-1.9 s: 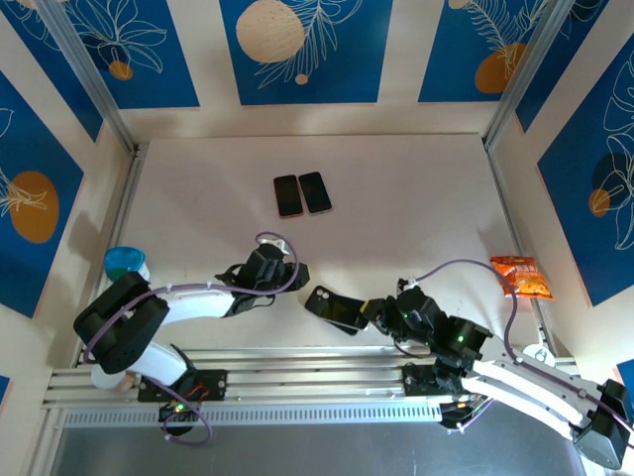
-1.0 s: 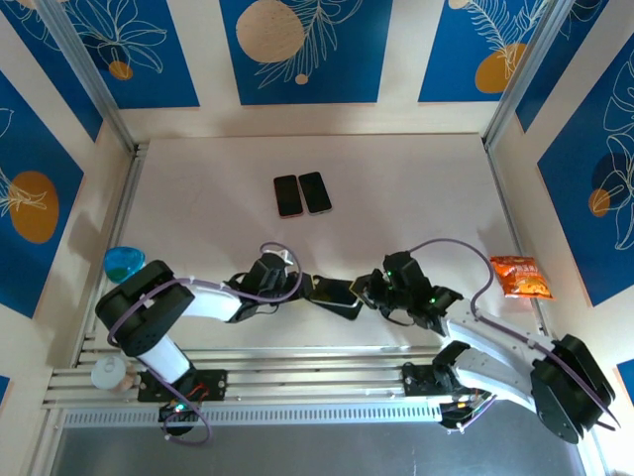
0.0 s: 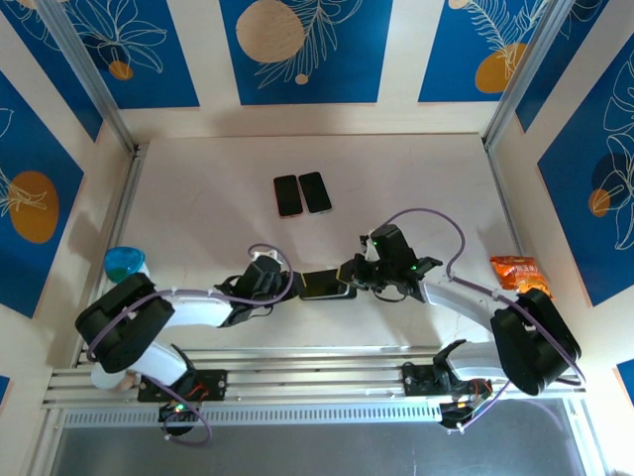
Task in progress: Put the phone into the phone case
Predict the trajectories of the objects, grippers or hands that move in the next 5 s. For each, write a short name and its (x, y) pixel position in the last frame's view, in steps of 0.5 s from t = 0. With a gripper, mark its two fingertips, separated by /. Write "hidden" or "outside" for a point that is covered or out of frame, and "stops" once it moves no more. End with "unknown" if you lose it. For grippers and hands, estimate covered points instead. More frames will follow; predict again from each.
black phone case: (328, 286) (327, 283) (325, 281) (324, 279) (323, 279) (323, 279) (321, 279) (317, 279) (314, 282) stops
robot's left gripper: (296, 283)/(302, 281) (297, 283)/(304, 281) (295, 276)/(302, 274) (292, 270)/(299, 268) (292, 274)/(298, 272) (296, 267)/(302, 265) (295, 265)/(301, 262) (292, 265)/(298, 262) (288, 267)/(294, 265) stops
robot's right gripper: (339, 277)/(340, 277) (336, 275)/(338, 275) (335, 269)/(337, 269) (335, 268)/(336, 269) (334, 268)/(336, 268) (334, 266)/(336, 267) (331, 268)/(332, 268) (328, 268)/(330, 269) (327, 273)/(332, 275) (325, 277)/(341, 281) (323, 276)/(343, 281)

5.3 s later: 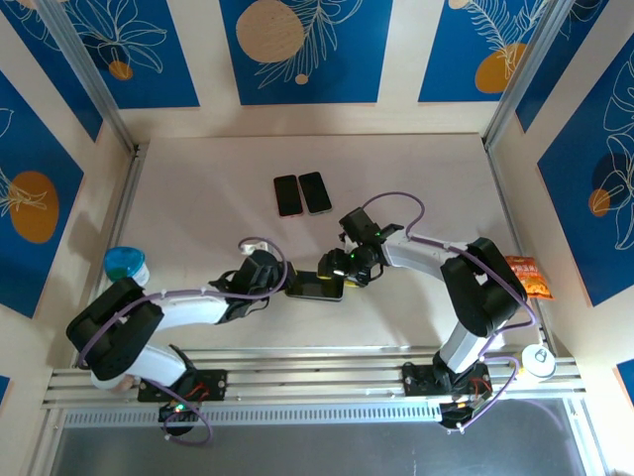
robot's left gripper: (285, 271)/(292, 269) (283, 279)/(294, 276) (285, 279)/(296, 276) (287, 278)/(299, 275) (289, 277)/(301, 273) (290, 277)/(302, 274) stops
robot's right gripper: (323, 276)/(343, 282) (322, 276)/(343, 282) (321, 275)/(344, 282) (319, 276)/(344, 283) (328, 268)/(354, 277) (330, 262)/(356, 272) (353, 284)/(357, 286) (349, 288)/(349, 288) (348, 292)/(348, 292) stops

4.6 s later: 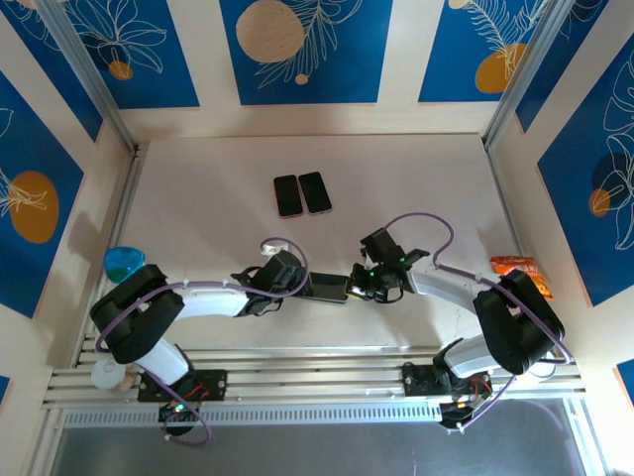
robot's right gripper: (349, 292)/(349, 292) (351, 294)/(351, 294) (348, 294)/(348, 294) (346, 295)/(346, 295) (346, 295)/(346, 295) (346, 293)/(346, 293) (343, 289)/(343, 289) (344, 299)/(344, 299) (342, 300)/(342, 300) (341, 302)/(341, 302) (343, 288)/(343, 288)

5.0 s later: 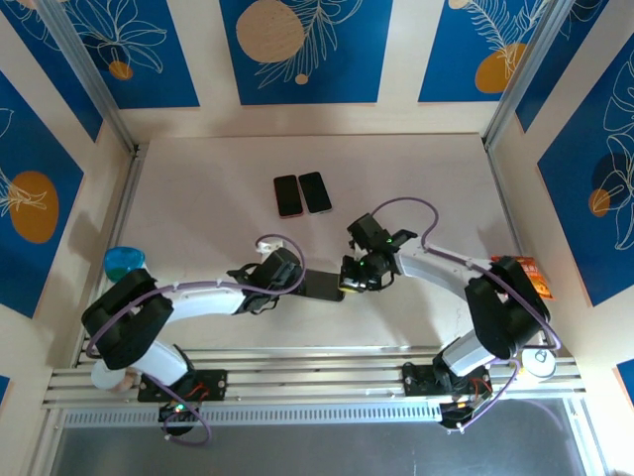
robot's left gripper: (283, 276)/(297, 274) (294, 269)/(304, 268) (296, 274)/(305, 273) (295, 275)/(304, 273) (295, 275)/(304, 273) (294, 274)/(303, 272) (294, 274)/(303, 272) (297, 267)/(306, 266) (301, 263)/(310, 262) (296, 268)/(305, 267) (293, 271)/(302, 270)
robot's right gripper: (343, 287)/(343, 287) (345, 270)/(345, 270) (346, 276)/(346, 276) (343, 279)/(343, 279) (343, 281)/(343, 281) (342, 283)/(342, 283) (342, 283)/(342, 283) (343, 281)/(343, 281) (348, 265)/(348, 265) (344, 272)/(344, 272) (342, 275)/(342, 275)

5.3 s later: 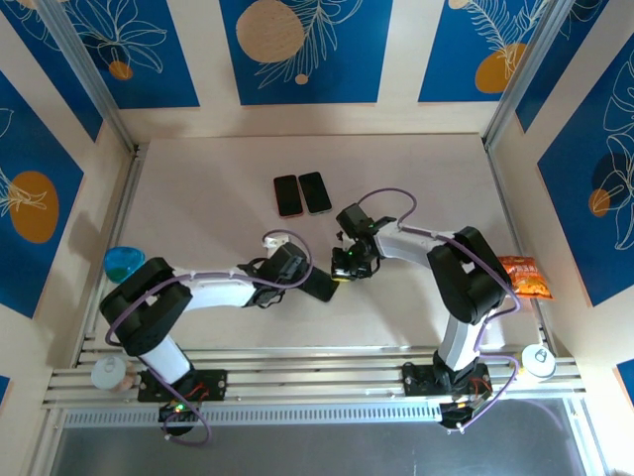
silver-edged black phone: (313, 281) (310, 281) (331, 270) (335, 268) (333, 267) (338, 259) (352, 239) (354, 217) (354, 203) (355, 197) (355, 197)
black phone case: (313, 281) (310, 281) (331, 270) (335, 268) (333, 267) (338, 259) (352, 239) (354, 217) (354, 203) (355, 197) (355, 197)
robot's left gripper: (290, 271)/(299, 270) (289, 270)/(298, 268) (340, 250)/(348, 250) (320, 239)/(330, 238) (294, 259)/(304, 257) (321, 254)/(330, 252) (339, 236)/(347, 235) (322, 221)/(331, 218) (300, 230)/(309, 227) (257, 237)/(291, 233) (204, 237)/(239, 233)
robot's right gripper: (336, 282)/(336, 282) (332, 283)/(332, 283) (356, 288)/(356, 288) (354, 301)/(354, 301) (330, 298)/(330, 298) (337, 288)/(337, 288) (345, 266)/(345, 266) (350, 241)/(350, 241) (350, 218)/(350, 218) (351, 213)/(381, 218) (410, 229)/(444, 238)

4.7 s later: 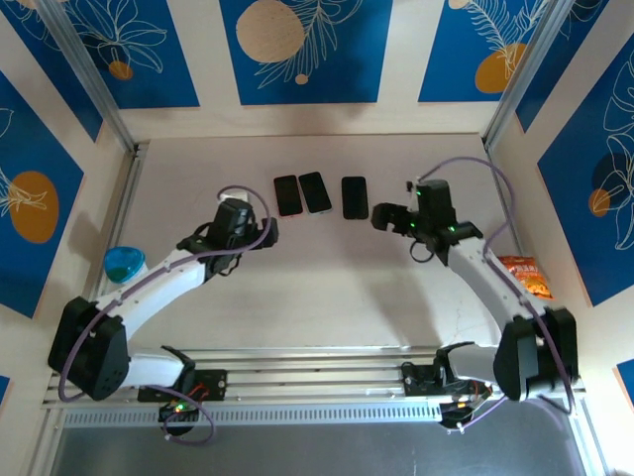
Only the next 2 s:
robot's left gripper: (235, 229)/(269, 226) (193, 235)/(228, 231) (184, 233)/(219, 232) stops
robot's right gripper: (379, 214)/(411, 219) (418, 229)/(452, 239) (412, 226)/(445, 231) (406, 221)/(438, 222) (405, 221)/(437, 222)

